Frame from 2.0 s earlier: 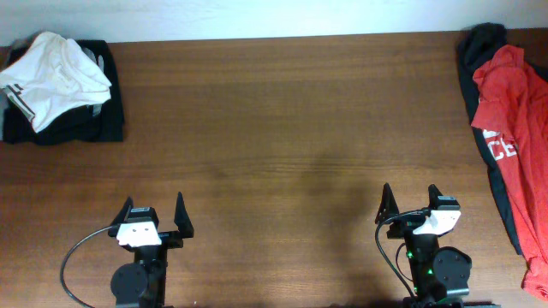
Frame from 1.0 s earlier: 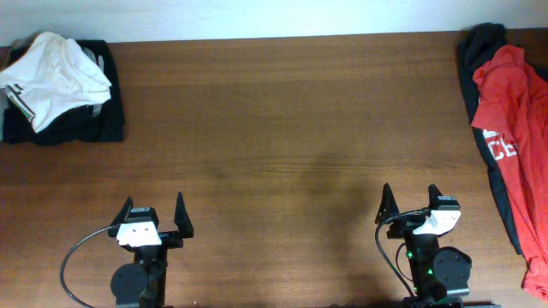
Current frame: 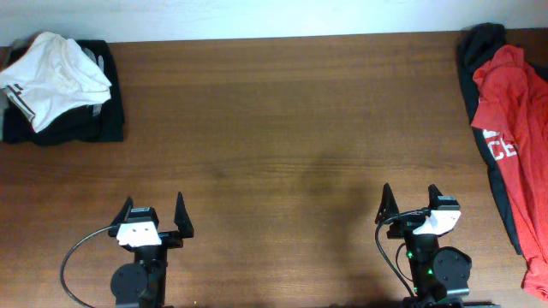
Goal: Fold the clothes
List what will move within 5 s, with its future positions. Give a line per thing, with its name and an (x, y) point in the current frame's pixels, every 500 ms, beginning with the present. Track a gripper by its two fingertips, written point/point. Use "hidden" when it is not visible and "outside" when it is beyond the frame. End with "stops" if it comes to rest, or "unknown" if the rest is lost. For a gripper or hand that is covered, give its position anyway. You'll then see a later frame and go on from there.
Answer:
red T-shirt with white logo: (521, 154) (521, 154) (521, 154) (521, 154) (522, 155) (471, 168) (400, 184) (392, 185) stops
dark navy garment: (510, 128) (510, 128) (510, 128) (510, 128) (510, 128) (507, 138) (502, 151) stops
robot's right gripper: (388, 185)/(431, 186) (368, 191)/(399, 186) (431, 104)/(478, 118) (481, 118)/(508, 125) (482, 123)/(484, 124) (410, 75)/(410, 75) (189, 160)/(202, 155) (331, 127)/(368, 138) (337, 129)/(375, 141) stops

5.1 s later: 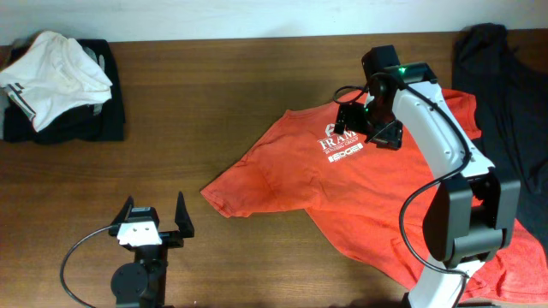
red T-shirt with white logo: (392, 185) (392, 185) (392, 185) (392, 185) (392, 185) (392, 185) (321, 188) (274, 190) (273, 189) (271, 188) (223, 158)
robot's left gripper: (132, 198)/(179, 194) (164, 183)/(209, 198) (204, 173)/(242, 178) (205, 189)/(229, 193) (181, 178)/(189, 177) (201, 193)/(223, 195) (98, 202)/(98, 202) (151, 125)/(189, 109) (232, 91)/(260, 101) (228, 105)/(241, 110) (127, 85)/(127, 85)
robot's right gripper: (338, 133)/(376, 145) (361, 147)/(406, 160) (378, 160)/(426, 173) (379, 161)/(429, 174) (379, 161)/(428, 173) (376, 161)/(425, 172) (376, 161)/(425, 173) (400, 150)/(442, 170) (416, 161)/(454, 185) (416, 162)/(454, 186) (404, 160)/(441, 180)

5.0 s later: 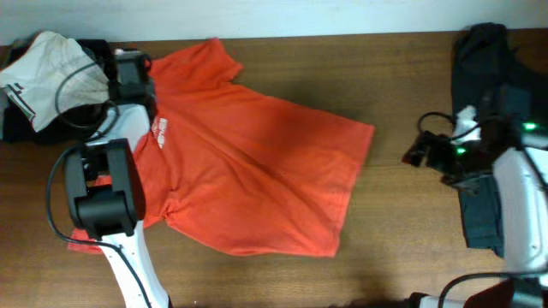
red T-shirt with white logo: (223, 158) (218, 161) (218, 161) (230, 155) (233, 154) (233, 154) (233, 154) (233, 154) (232, 152) (230, 147) (230, 147)
robot's left gripper: (127, 85)/(127, 85) (153, 83)/(193, 91) (172, 110)/(211, 114) (179, 115)/(217, 117) (205, 120)/(242, 122) (195, 126)/(232, 127) (139, 146)/(176, 133) stops
robot's right gripper: (404, 160)/(441, 180) (323, 167)/(347, 173) (349, 133)/(349, 133) (386, 119)/(386, 119) (431, 81)/(435, 83) (397, 141)/(446, 154) (332, 246)/(369, 257) (322, 241)/(335, 246) (338, 191)/(344, 193) (334, 203)/(366, 212) (338, 206)/(355, 210)

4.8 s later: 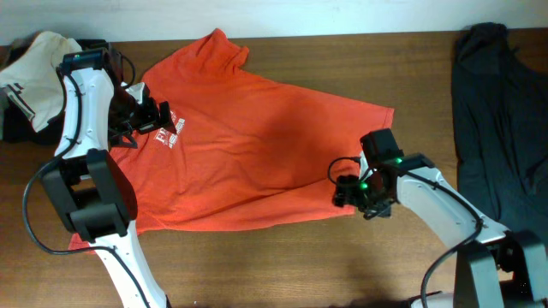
red T-shirt with white logo: (230, 147) (230, 147) (226, 144) (223, 142) (223, 141) (223, 141) (223, 141) (229, 144) (237, 147) (243, 150) (243, 150)
robot's left gripper: (140, 146)/(176, 133) (140, 146)/(176, 132) (140, 145)/(176, 132) (140, 145)/(176, 132) (140, 145)/(176, 132) (140, 145)/(176, 132) (140, 145)/(176, 132) (141, 153)/(177, 139) (92, 155)/(135, 135) (95, 237)/(142, 208) (126, 265)/(155, 227)
robot's right gripper: (334, 201)/(363, 208) (336, 196)/(336, 196) (316, 143)/(340, 156) (318, 156)/(338, 164) (325, 163)/(345, 171) (323, 168)/(340, 174) (332, 169)/(336, 170) (348, 180)/(348, 180) (403, 208)/(404, 208) stops

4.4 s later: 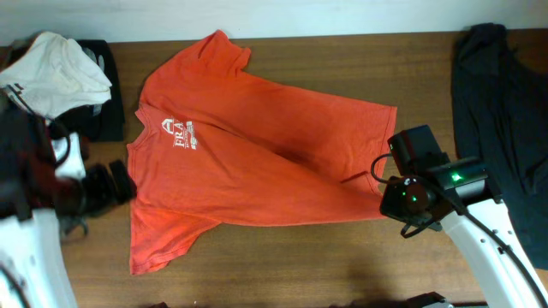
red T-shirt with white logo: (243, 150) (243, 150) (243, 150) (243, 150) (248, 161) (253, 170) (260, 167) (260, 158) stops
robot's left gripper: (87, 213)/(135, 188) (128, 259)/(160, 223) (139, 291)/(157, 250) (147, 275)/(155, 252) (159, 280)/(159, 280) (129, 265)/(129, 265) (108, 225)/(108, 225) (149, 171)/(149, 171) (154, 155)/(154, 155) (139, 177)/(170, 147) (172, 201)/(202, 183)
robot's right gripper: (401, 210)/(401, 210) (400, 208)/(401, 208) (400, 208)/(401, 208) (399, 208)/(399, 208) (395, 209)/(396, 209) (410, 247)/(411, 247) (409, 224)/(409, 225) (411, 204)/(411, 204) (399, 195)/(400, 196) (372, 176)/(411, 198) (361, 177)/(402, 195)

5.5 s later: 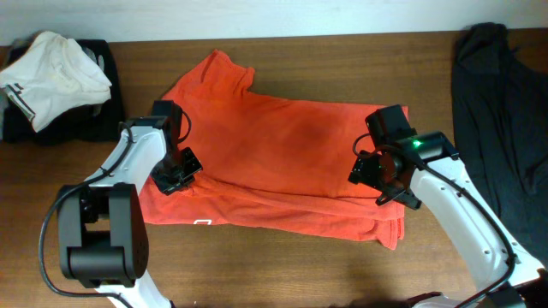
robot's left gripper: (188, 187)/(188, 187) (191, 147)/(191, 146) (161, 171)/(195, 149) (171, 165)/(197, 147) (170, 143)/(196, 127) (173, 110)/(206, 94) (223, 56)/(259, 62) (230, 73)/(260, 79) (242, 77)/(249, 79) (241, 82)/(248, 83) (240, 83)/(248, 85)
robot's right gripper: (361, 177)/(402, 195) (360, 176)/(401, 194) (360, 175)/(401, 193) (361, 176)/(401, 194) (361, 176)/(401, 194) (356, 164)/(396, 178) (370, 159)/(411, 172) (370, 159)/(412, 172) (383, 123)/(423, 138) (385, 104)/(418, 110) (390, 106)/(409, 110)

